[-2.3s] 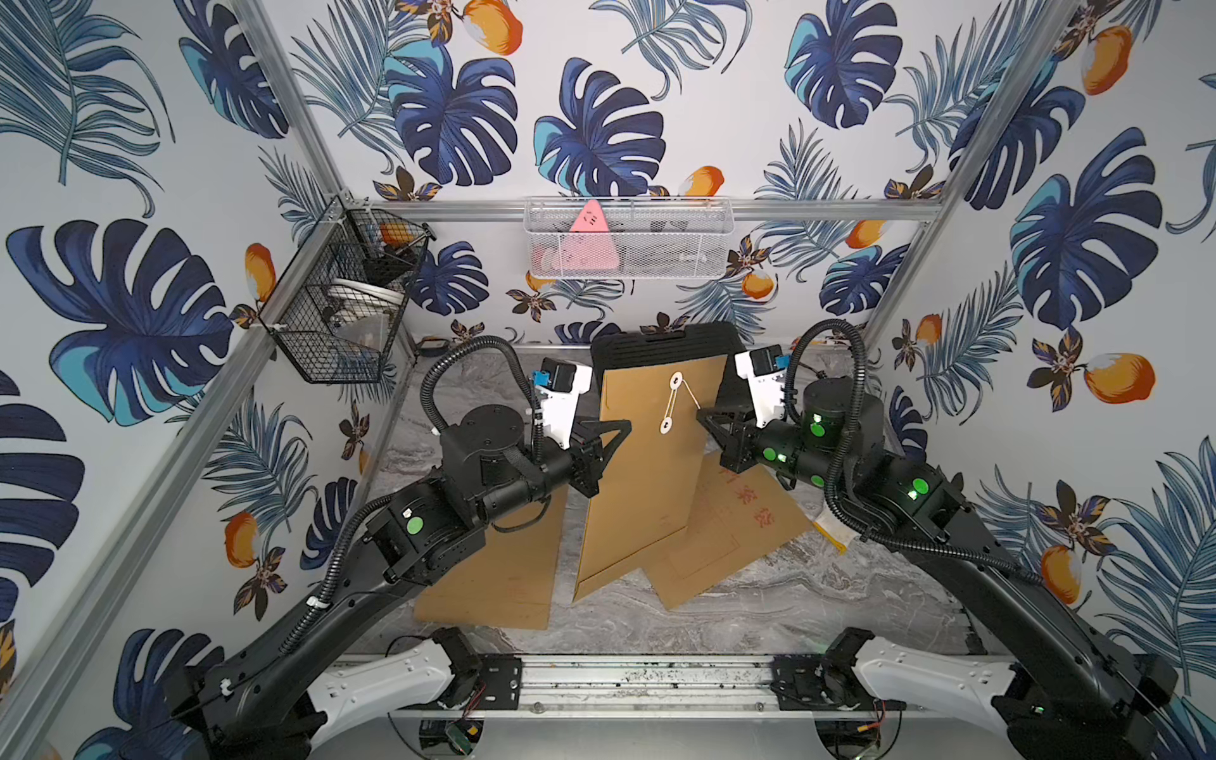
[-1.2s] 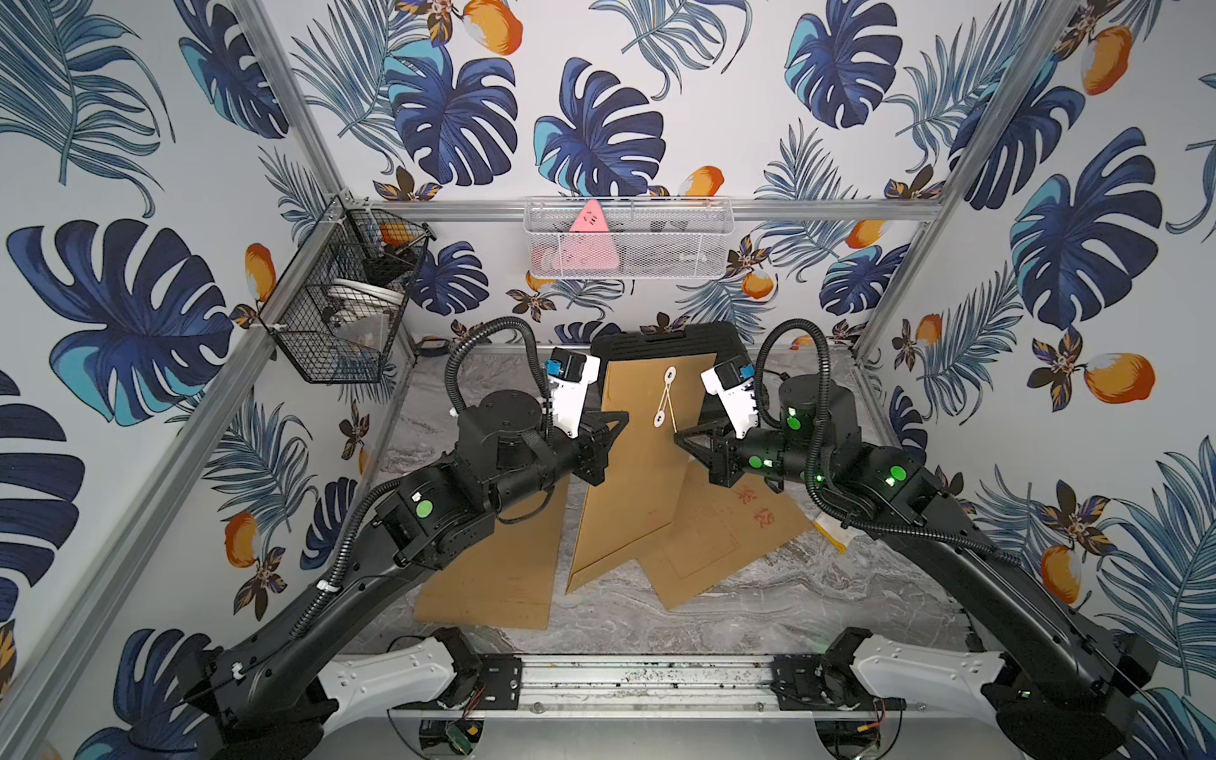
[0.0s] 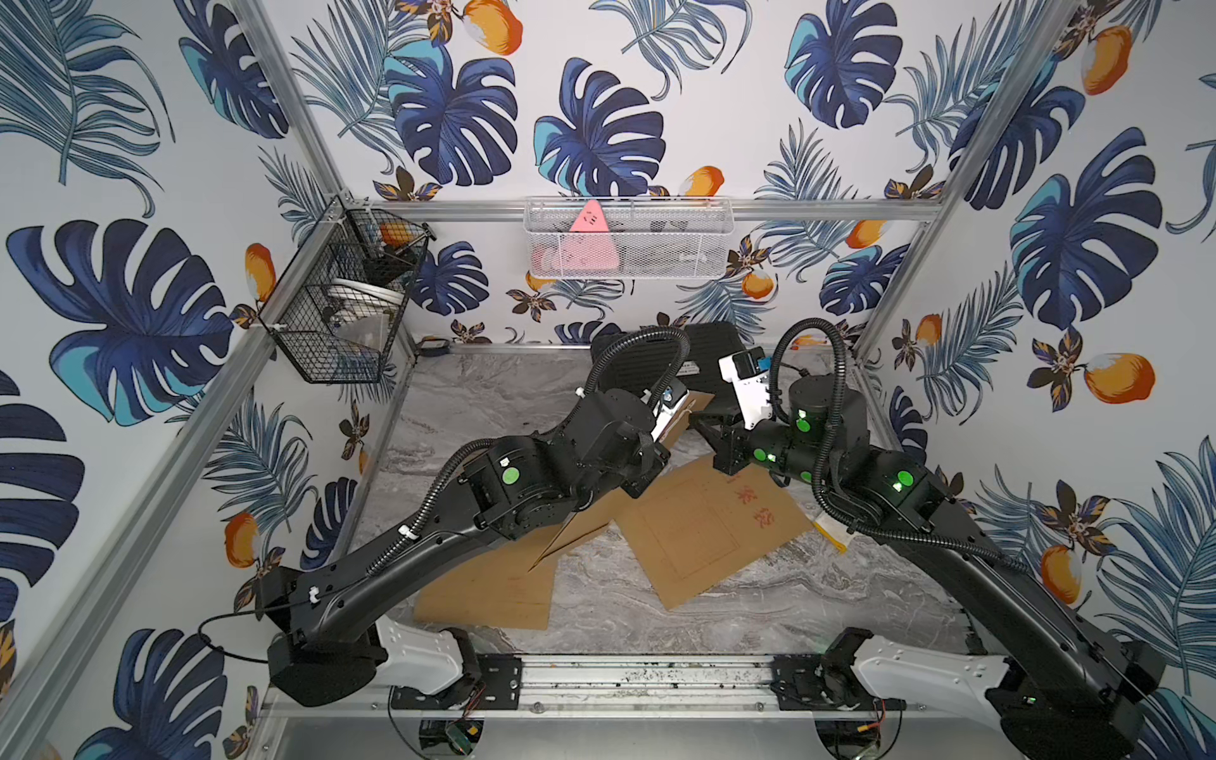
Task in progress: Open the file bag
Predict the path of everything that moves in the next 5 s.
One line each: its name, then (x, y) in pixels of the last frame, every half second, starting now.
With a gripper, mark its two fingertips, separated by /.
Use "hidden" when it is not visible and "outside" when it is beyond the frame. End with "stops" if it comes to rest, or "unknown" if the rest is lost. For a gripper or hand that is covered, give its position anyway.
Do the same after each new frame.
brown string-tie file bag: (617, 477) (615, 482) (613, 488) (619, 494) (632, 500) (653, 489) (654, 477) (651, 477) (643, 463) (635, 446) (635, 448)
robot's left gripper: (652, 431)/(654, 433) (655, 440)/(657, 442) (655, 448)/(657, 450) (651, 451)/(653, 453) (639, 460)/(641, 461) (645, 442)/(647, 444) (638, 435)/(640, 437) (634, 434)/(636, 436) (636, 416)/(638, 417) (643, 403)/(646, 405) (640, 401)/(643, 402)
robot's right gripper: (690, 418)/(691, 417) (711, 413)/(712, 412) (726, 410)/(726, 410) (738, 405)/(738, 405) (736, 399)/(737, 399) (733, 404)/(734, 404) (730, 409)/(731, 409) (726, 417)/(727, 417) (712, 421)/(712, 420) (686, 431)/(687, 431) (662, 455)/(662, 455)

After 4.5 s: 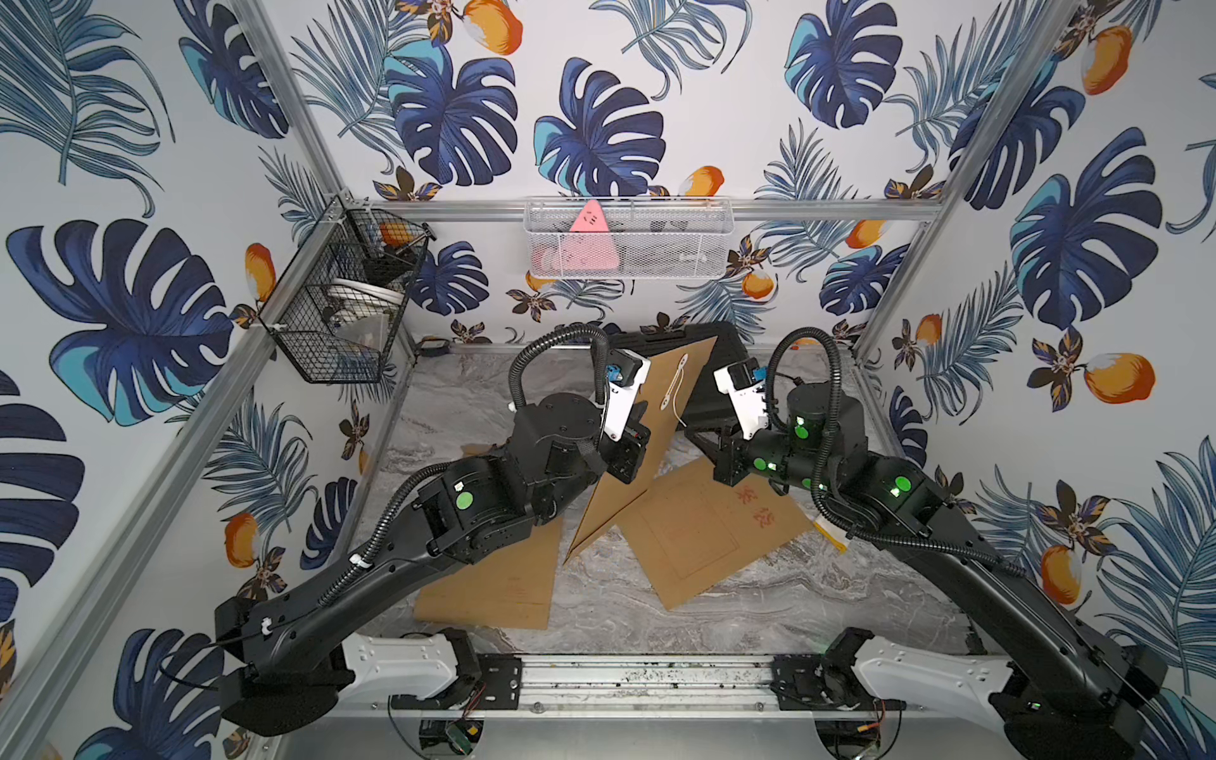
brown string-tie file bag: (635, 446) (635, 448) (628, 458) (622, 469) (620, 478) (618, 485) (618, 490) (619, 494) (628, 494) (635, 489) (645, 469)
robot's left gripper: (643, 403)/(646, 405) (640, 401)/(643, 402) (641, 406)/(643, 407) (653, 422)/(655, 424) (655, 434)/(657, 436) (655, 444)/(657, 446) (657, 449)/(659, 452) (653, 455)/(655, 457) (645, 455)/(647, 457) (634, 446)/(636, 448) (634, 430)/(637, 431)
robot's right gripper: (686, 431)/(687, 431) (662, 455)/(662, 455) (673, 442)/(674, 442) (697, 422)/(698, 421) (713, 400)/(714, 399) (731, 385)/(732, 384) (761, 380)/(762, 380) (773, 384)/(775, 384) (780, 391)/(781, 391) (781, 395)/(782, 395) (747, 407)/(748, 407)

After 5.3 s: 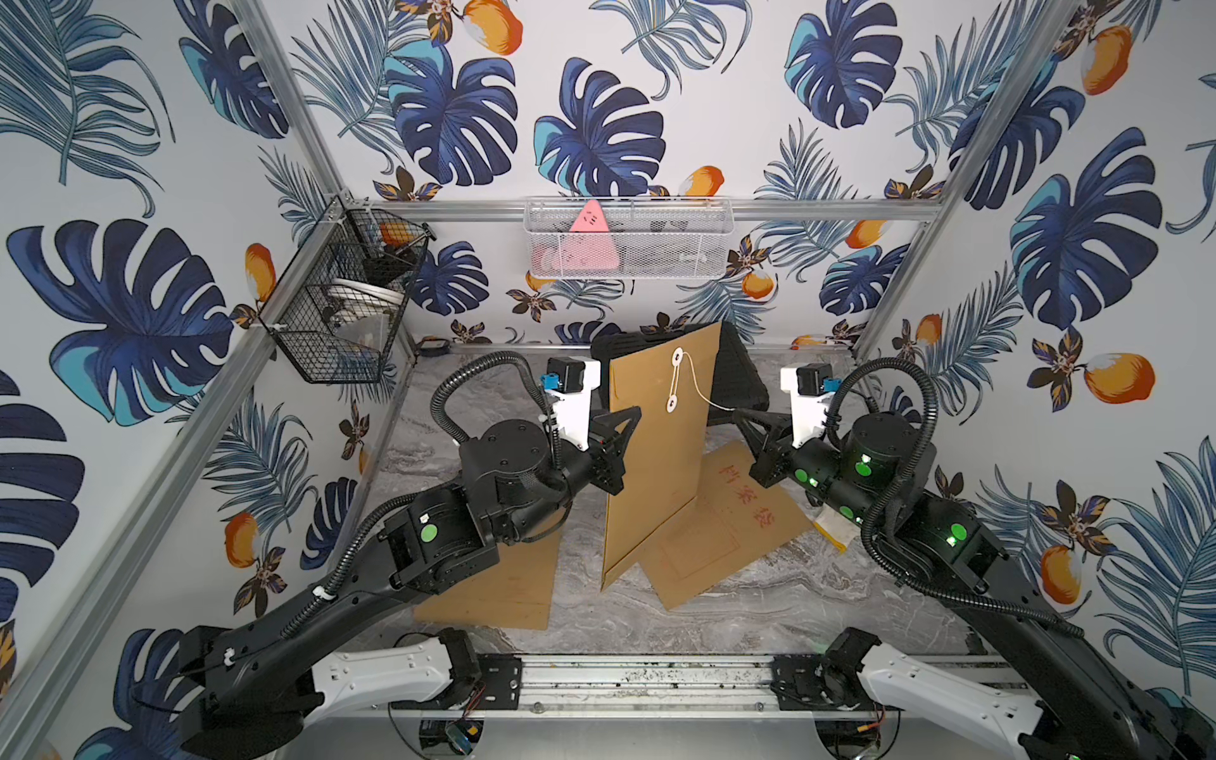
brown string-tie file bag: (656, 452) (657, 441) (665, 425) (673, 404) (682, 395) (671, 395) (660, 399) (644, 416) (629, 432) (622, 446) (614, 457)
robot's left gripper: (638, 411)/(640, 412) (639, 397)/(641, 398) (645, 382)/(648, 383) (662, 354)/(665, 355) (669, 348)/(672, 349) (663, 351)/(665, 351) (649, 351)/(652, 352) (647, 358)/(649, 359) (642, 386)/(644, 387) (640, 399)/(643, 400) (628, 408)/(630, 410)
robot's right gripper: (734, 414)/(736, 413) (732, 436)/(733, 436) (734, 456)/(735, 456) (728, 461)/(729, 461) (730, 467)/(731, 467) (710, 485)/(711, 484) (689, 503)/(690, 502) (684, 497)/(685, 496) (689, 452)/(689, 451) (705, 439)/(706, 438) (747, 389)/(748, 388)

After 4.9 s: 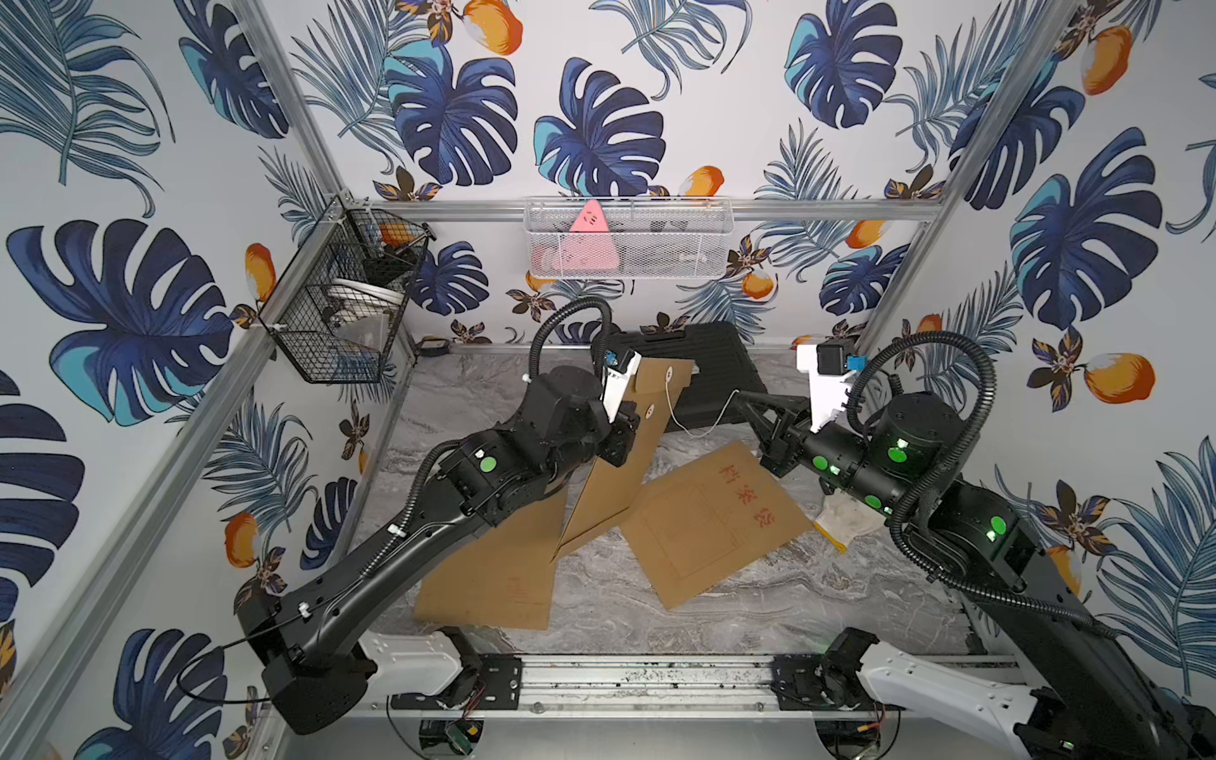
brown string-tie file bag: (616, 452) (607, 477) (612, 494) (625, 506) (647, 516) (653, 517) (651, 480) (650, 403) (671, 372) (674, 376) (672, 386)
robot's left gripper: (632, 405)/(634, 407) (619, 431)/(621, 432) (632, 445)/(634, 447) (644, 457)/(646, 459) (659, 470)/(660, 472) (657, 471)/(658, 472) (644, 443)/(646, 445) (633, 357)/(635, 358) (637, 305)/(638, 307) (633, 326)/(634, 328) (630, 335)/(631, 337)
robot's right gripper: (737, 398)/(737, 397) (769, 349)/(770, 349) (757, 308)/(758, 308) (730, 294)/(731, 294) (691, 325)/(691, 324) (678, 344)/(709, 341) (755, 347)/(795, 364) (772, 359)/(803, 376) (761, 330)/(771, 331) (779, 314)/(767, 306) (799, 296)/(777, 279)

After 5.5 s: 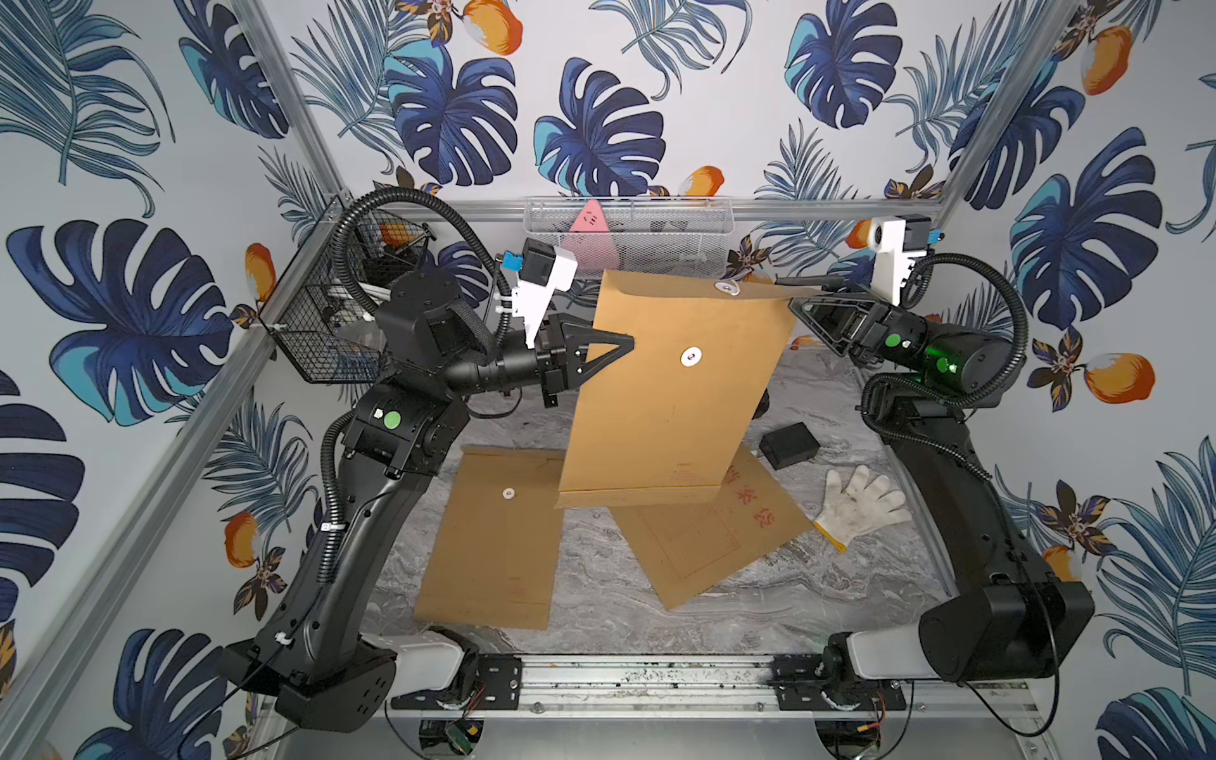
brown string-tie file bag: (669, 395) (670, 397) (670, 395) (668, 395) (667, 397) (633, 453) (607, 495) (587, 529) (577, 549) (573, 554) (567, 548)
robot's left gripper: (630, 340)/(631, 342) (631, 342)/(632, 343) (630, 344)/(631, 346) (620, 342)/(626, 349) (531, 396)/(577, 403) (502, 468)/(529, 463) (440, 417)/(468, 401) (449, 436)/(474, 422) (488, 493)/(498, 486) (504, 471)/(505, 470) (504, 462)/(505, 462)
robot's right gripper: (791, 300)/(776, 285) (777, 298)/(769, 291) (773, 298)/(770, 295) (766, 302)/(765, 302) (695, 349)/(695, 349) (663, 394)/(663, 394) (613, 444)/(613, 444) (625, 449)/(625, 449) (615, 460)/(615, 460) (605, 467)/(605, 467) (600, 463)/(601, 463)

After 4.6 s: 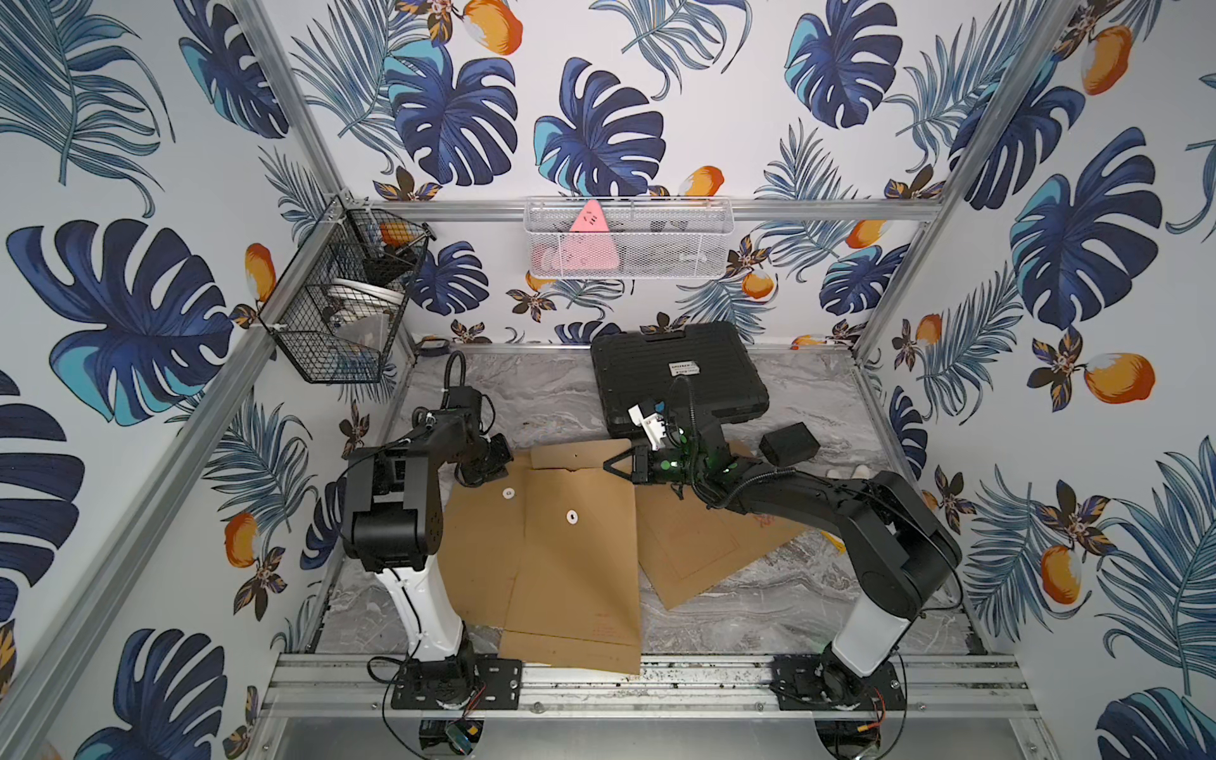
brown string-tie file bag: (572, 555) (567, 546) (565, 534) stops
robot's left gripper: (506, 473)/(507, 472) (504, 461)/(506, 460) (502, 456)/(503, 456) (502, 456)/(503, 455) (482, 459)/(499, 450) (495, 428)/(518, 420) (602, 491)/(631, 498) (668, 495)/(696, 506) (669, 483)/(695, 493) stops
robot's right gripper: (604, 466)/(604, 466) (600, 462)/(601, 462) (604, 458)/(605, 458) (607, 450)/(611, 450) (603, 435)/(627, 434) (635, 429)/(675, 433) (690, 487)/(734, 498) (723, 506)/(767, 519) (758, 508)/(789, 540) (780, 512)/(798, 555) (777, 509)/(789, 552)

